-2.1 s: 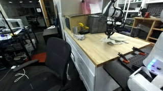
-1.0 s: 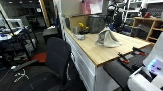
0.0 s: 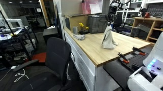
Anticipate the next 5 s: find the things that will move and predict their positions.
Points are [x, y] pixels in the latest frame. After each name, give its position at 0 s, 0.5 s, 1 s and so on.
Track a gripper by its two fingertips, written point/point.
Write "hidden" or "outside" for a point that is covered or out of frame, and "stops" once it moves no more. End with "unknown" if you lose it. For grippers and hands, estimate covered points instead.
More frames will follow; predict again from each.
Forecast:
off-white cloth: [109, 39] [109, 43] [107, 47] [107, 47] [107, 47] [107, 47] [107, 47] [107, 47] [107, 47] [110, 44] [112, 40]
gripper: [109, 26]/[109, 26] [110, 32]/[109, 32] [111, 31]/[106, 30] [115, 34]/[109, 34] [119, 39]/[113, 38] [120, 42]/[115, 42] [120, 44]/[116, 45] [119, 44]/[118, 45] [118, 43]/[117, 43] [118, 34]/[118, 34] [121, 28]/[121, 28]

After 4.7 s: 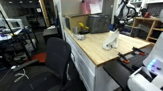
off-white cloth: [112, 41] [113, 39] [114, 37] [114, 34] [114, 33] [114, 32] [119, 33] [123, 35] [124, 38] [123, 42] [123, 42]
gripper: [119, 30]/[119, 30] [121, 27]/[121, 27] [120, 23]/[120, 23] [122, 15]/[121, 15] [121, 12]/[121, 12] [123, 14]/[123, 14] [132, 15]/[132, 15] [139, 18]/[138, 18] [144, 19]/[142, 19] [140, 20]/[133, 20] [125, 23]/[117, 22]

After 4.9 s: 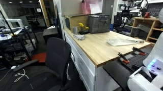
off-white cloth: [123, 42] [123, 42] [123, 42] [123, 42] [123, 42] [122, 41] [114, 40] [109, 42] [108, 43] stops
gripper: [127, 22]/[119, 22] [115, 28]/[109, 26] [112, 35]/[106, 34] [112, 39]/[106, 39] [110, 41]/[108, 41] [105, 39]/[105, 39] [97, 35]/[97, 35] [95, 33]/[93, 33] [103, 33]/[98, 31] [108, 35]/[102, 33] [107, 36]/[101, 35]

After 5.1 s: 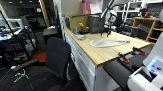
gripper: [107, 37]/[102, 36] [108, 40]/[104, 40] [106, 40]/[105, 40] [104, 34]/[104, 34] [103, 29]/[102, 29] [105, 29]/[101, 27] [114, 35]/[108, 32] [120, 41]/[114, 38] [120, 44]/[114, 40] [120, 45]/[114, 41] [119, 45]/[115, 43]

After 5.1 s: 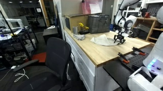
off-white cloth: [107, 41] [107, 41] [109, 42] [113, 44] [116, 45] stops
gripper: [118, 45]/[115, 43] [116, 43]/[116, 43] [120, 44]/[120, 44] [129, 45]/[128, 45] [132, 41]/[127, 40] [126, 35]/[119, 35] [117, 35]/[112, 35] [109, 37]/[108, 37] [105, 39]/[105, 39] [104, 42]/[104, 42] [100, 43]/[100, 43]

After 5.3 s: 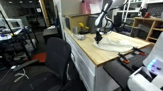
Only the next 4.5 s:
gripper: [98, 44]/[98, 44] [96, 45]/[96, 45] [93, 46]/[93, 46] [91, 46]/[91, 46] [93, 36]/[93, 36] [98, 34]/[98, 34] [99, 38]/[99, 38] [100, 40]/[100, 40] [98, 40]/[98, 40] [95, 40]/[95, 40]

